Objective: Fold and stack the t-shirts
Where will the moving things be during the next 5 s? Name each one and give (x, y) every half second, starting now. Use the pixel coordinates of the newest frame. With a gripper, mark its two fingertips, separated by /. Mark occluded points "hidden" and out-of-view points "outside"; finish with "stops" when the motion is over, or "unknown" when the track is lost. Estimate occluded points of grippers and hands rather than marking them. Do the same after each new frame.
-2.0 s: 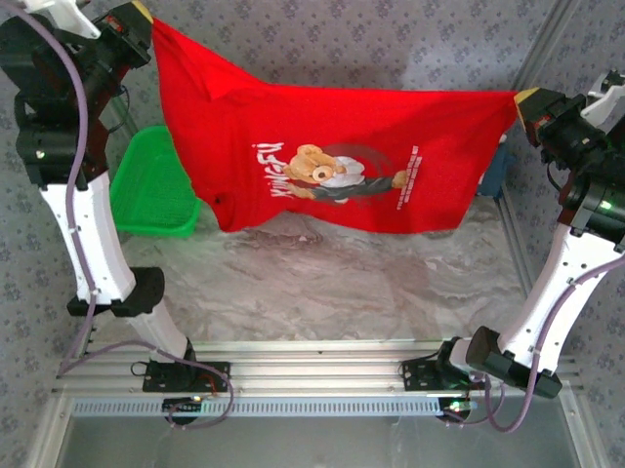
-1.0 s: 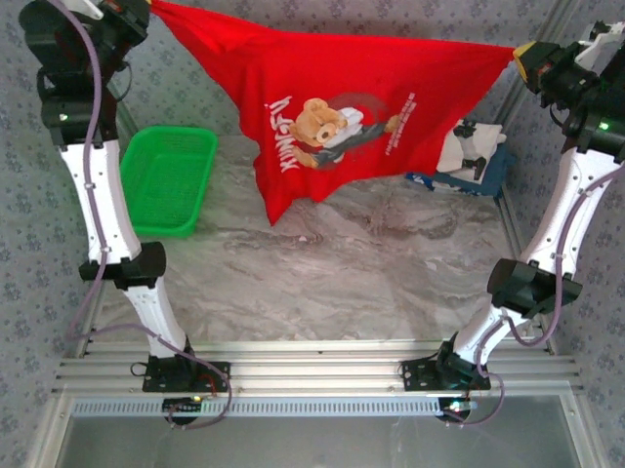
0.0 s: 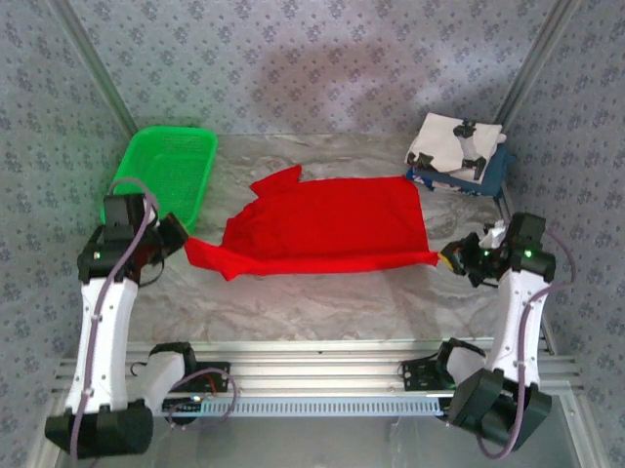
red t-shirt: (316, 226) (316, 241) (318, 243) (320, 237) (322, 237) (324, 243) (328, 248) stops
robot's left gripper: (181, 232)/(181, 232) (175, 279)/(175, 279) (193, 273)/(193, 273) (193, 263)/(193, 263) (160, 228)/(160, 228) (179, 237)/(179, 237) (216, 253)/(216, 253) (217, 252)/(217, 252) (225, 226)/(225, 226) (231, 213)/(231, 213) (239, 204)/(239, 204)
robot's right gripper: (440, 254)/(440, 254) (436, 301)/(437, 301) (437, 297)/(437, 297) (439, 287)/(439, 287) (454, 256)/(454, 257) (456, 269)/(457, 270) (453, 275)/(453, 276) (445, 272)/(446, 273) (444, 273)/(444, 273) stops

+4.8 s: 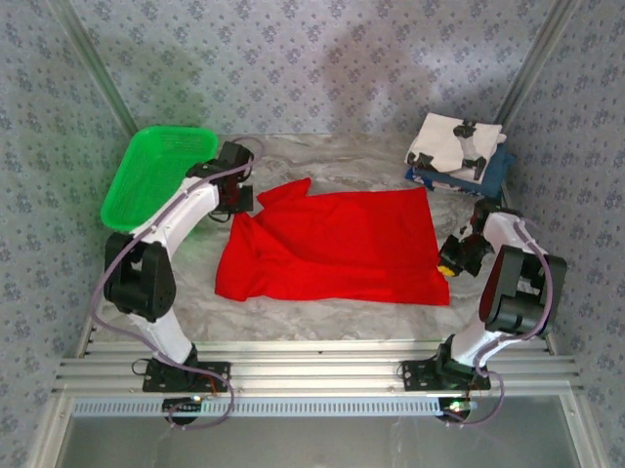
red t-shirt: (330, 248) (332, 248) (332, 248) (332, 248) (331, 247) (328, 258) stops
robot's left gripper: (237, 206)/(237, 206) (234, 209)/(254, 207) (217, 266)/(243, 250) (226, 292)/(243, 276) (229, 279)/(230, 279) (210, 299)/(214, 296) (209, 276)/(225, 259) (249, 283)/(262, 268) (259, 273)/(260, 271) (280, 249)/(285, 245) (237, 234)/(257, 217)
robot's right gripper: (441, 270)/(442, 270) (437, 267)/(443, 272) (431, 263)/(448, 279) (422, 292)/(436, 306) (430, 291)/(432, 293) (433, 301)/(436, 304) (429, 270)/(448, 290) (403, 249)/(425, 265) (400, 249)/(422, 264) (396, 249)/(418, 264) (380, 252)/(403, 264)

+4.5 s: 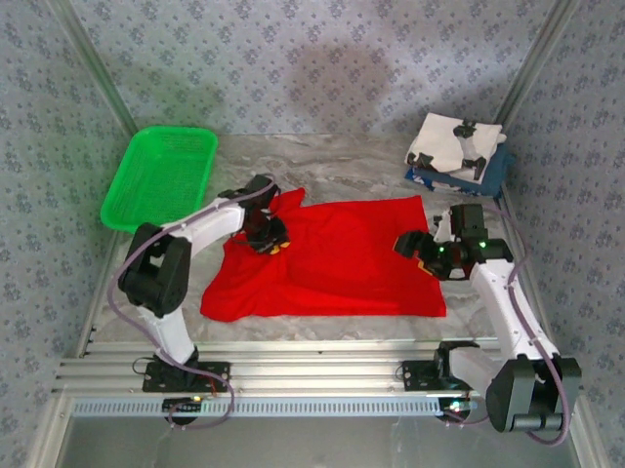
robot's left gripper: (280, 249)/(285, 246) (239, 234)/(260, 216) (218, 250)/(226, 244) (224, 238)/(231, 233) (227, 246)/(235, 241) (231, 243)/(231, 243) (222, 231)/(222, 231) (212, 228)/(212, 228) (198, 226)/(198, 226) (195, 226)/(206, 222) (240, 176)/(255, 171)
robot's right gripper: (397, 249)/(418, 264) (381, 252)/(404, 264) (364, 237)/(388, 246) (360, 238)/(383, 246) (361, 238)/(384, 246) (362, 240)/(386, 248) (363, 246)/(386, 254) (368, 257)/(391, 264) (382, 263)/(405, 269) (381, 261)/(407, 268) (370, 227)/(397, 234)

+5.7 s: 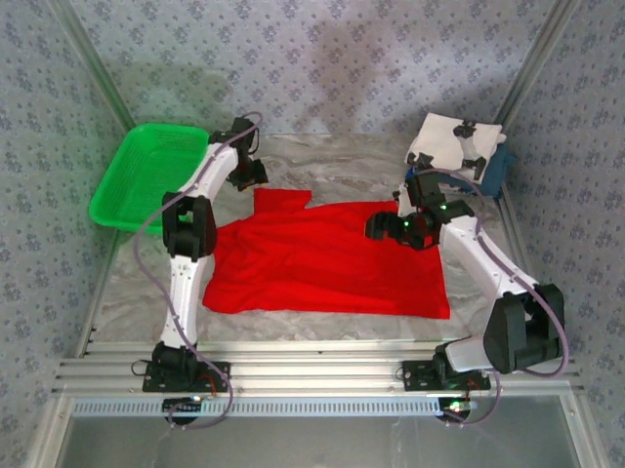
robot's left gripper: (250, 188)/(261, 184) (252, 194)/(262, 191) (258, 190)/(258, 190) (235, 147)/(235, 147) (235, 149)/(235, 149) (243, 160)/(243, 160) (234, 166)/(234, 166) (227, 192)/(227, 192) (228, 188)/(228, 188) (234, 186)/(234, 186) (234, 186)/(234, 186)
robot's right gripper: (370, 233)/(397, 239) (373, 238)/(399, 244) (386, 244)/(412, 254) (381, 257)/(406, 267) (392, 244)/(417, 255) (407, 199)/(430, 209) (378, 226)/(401, 235) (370, 245)/(394, 255) (400, 212)/(424, 223) (409, 210)/(430, 218) (416, 207)/(429, 212)

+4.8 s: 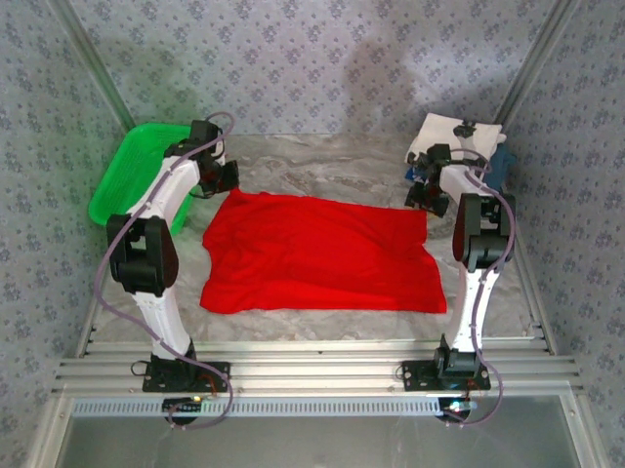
red t-shirt: (319, 255) (319, 255) (319, 255) (319, 255) (320, 253) (321, 248) (321, 245) (321, 246) (322, 258) (322, 266) (322, 269)
robot's left gripper: (234, 186)/(234, 186) (234, 188)/(234, 188) (234, 188)/(234, 188) (233, 189)/(233, 189) (231, 189)/(231, 189) (227, 158)/(227, 158) (223, 156)/(223, 156) (221, 172)/(221, 172) (215, 208)/(215, 208) (211, 240)/(211, 240) (211, 271)/(211, 271)
robot's right gripper: (412, 206)/(430, 213) (418, 208)/(429, 212) (415, 207)/(429, 212) (415, 209)/(422, 212) (414, 208)/(415, 208) (421, 180)/(421, 180) (422, 176)/(423, 176) (423, 178)/(424, 179) (425, 203)/(426, 203) (434, 225)/(434, 225) (432, 243)/(433, 244)

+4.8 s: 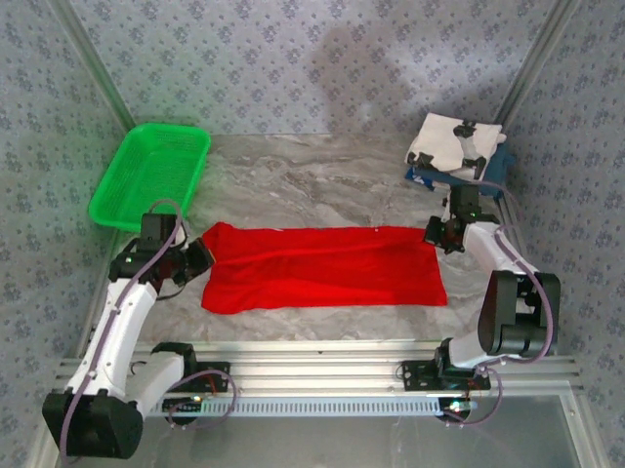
robot's left gripper: (210, 261)/(210, 261) (213, 284)/(213, 284) (212, 296)/(213, 296) (202, 286)/(219, 271) (239, 256)/(256, 249) (249, 261)/(260, 259) (257, 262)/(259, 262) (269, 288)/(271, 289) (283, 307)/(298, 310) (243, 277)/(263, 269) (224, 288)/(240, 279)
robot's right gripper: (433, 237)/(434, 237) (431, 251)/(432, 251) (431, 252)/(435, 254) (420, 244)/(444, 257) (387, 239)/(414, 246) (378, 243)/(405, 248) (377, 242)/(404, 247) (374, 240)/(402, 246) (373, 240)/(401, 247) (366, 261)/(397, 268) (392, 260)/(422, 274)

